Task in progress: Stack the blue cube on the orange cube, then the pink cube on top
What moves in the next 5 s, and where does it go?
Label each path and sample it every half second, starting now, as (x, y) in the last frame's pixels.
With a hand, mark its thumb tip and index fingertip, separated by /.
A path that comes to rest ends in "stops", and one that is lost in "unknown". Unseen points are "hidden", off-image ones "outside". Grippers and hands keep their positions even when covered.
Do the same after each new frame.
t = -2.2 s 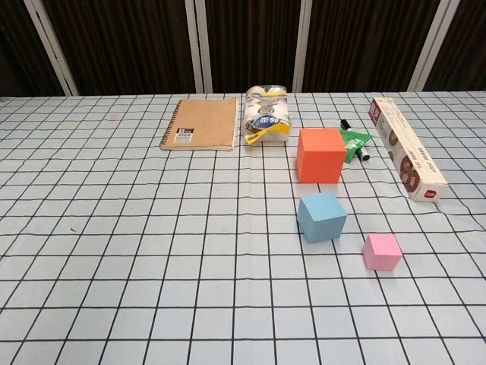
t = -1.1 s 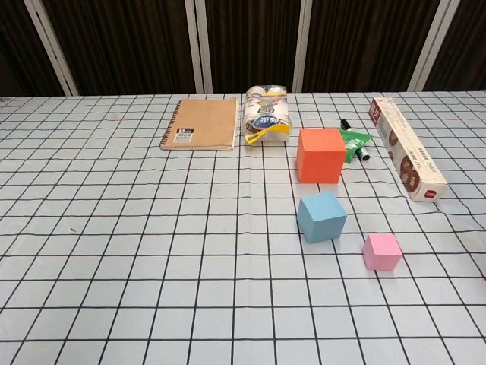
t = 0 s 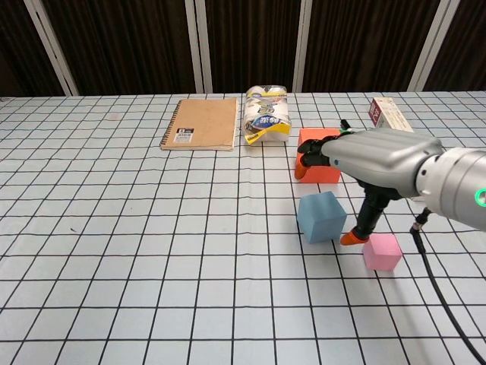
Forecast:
blue cube: (321, 217) (321, 217) (321, 217) (321, 217) (323, 209) (339, 174) (337, 137) (316, 109) (304, 118) (308, 120) (324, 115)
robot hand with orange fingertips: (342, 241)/(298, 178) (332, 234)/(299, 187) (335, 231)/(308, 191) (333, 227)/(312, 194) (336, 219)/(316, 188) (352, 183)/(334, 152) (347, 143)/(333, 116) (323, 113)/(314, 90) (311, 122)/(300, 100) (315, 124)/(306, 103) (333, 119)/(322, 97)

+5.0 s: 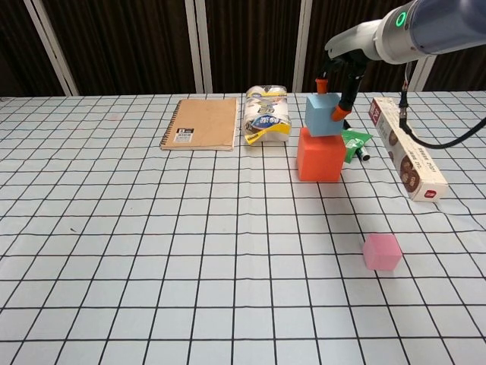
blue cube: (324, 115) (328, 116) (327, 122) (325, 124) stops
robot hand with orange fingertips: (333, 119)/(322, 97) (336, 121)/(327, 98) (335, 126)/(325, 104) (333, 129)/(323, 106) (333, 128)/(323, 106) (332, 128)/(324, 106) (331, 130)/(322, 108) (332, 129)/(320, 108) (333, 128)/(319, 106) (334, 131)/(317, 104) (342, 138)/(314, 99)

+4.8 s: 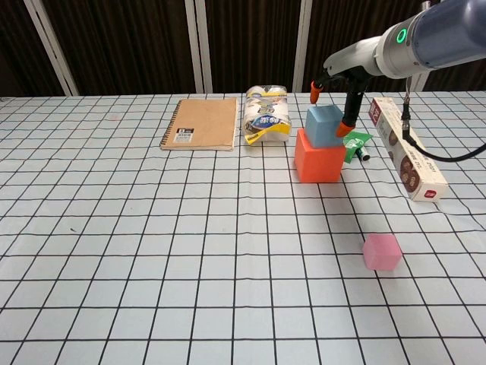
pink cube: (382, 252) (382, 252) (382, 252) (382, 252) (382, 252) (382, 252) (382, 252) (382, 252) (382, 252) (387, 246) (385, 188)
robot hand with orange fingertips: (337, 135)/(313, 103) (367, 135)/(332, 86) (449, 135)/(412, 67) (484, 243)/(482, 176) (459, 263)/(416, 198) (424, 273)/(389, 218) (409, 275)/(381, 229) (392, 267)/(375, 235) (375, 262)/(364, 240) (380, 255)/(370, 233) (377, 196)/(367, 176)

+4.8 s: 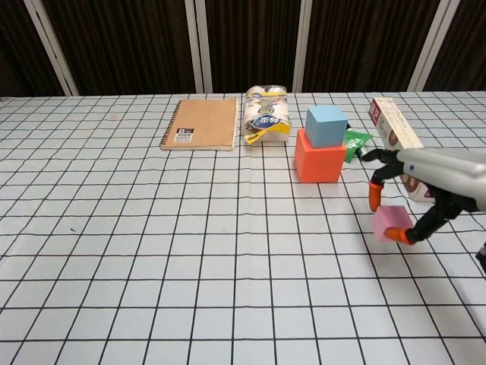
pink cube: (393, 224) (374, 136) (342, 89) (326, 89) (326, 91) (328, 90) (332, 97) (333, 102) stops
robot hand with orange fingertips: (385, 233)/(374, 211) (366, 141)/(355, 125) (333, 92)/(325, 81) (318, 91)/(310, 82) (319, 94)/(310, 85) (321, 93)/(311, 84) (326, 100)/(316, 91) (327, 104)/(318, 96) (330, 106)/(313, 94) (349, 112)/(318, 84) (389, 126)/(341, 77)

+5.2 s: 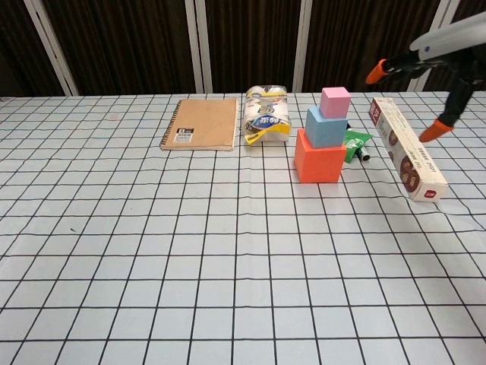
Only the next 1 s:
robot's right hand: (391, 98) outside outside

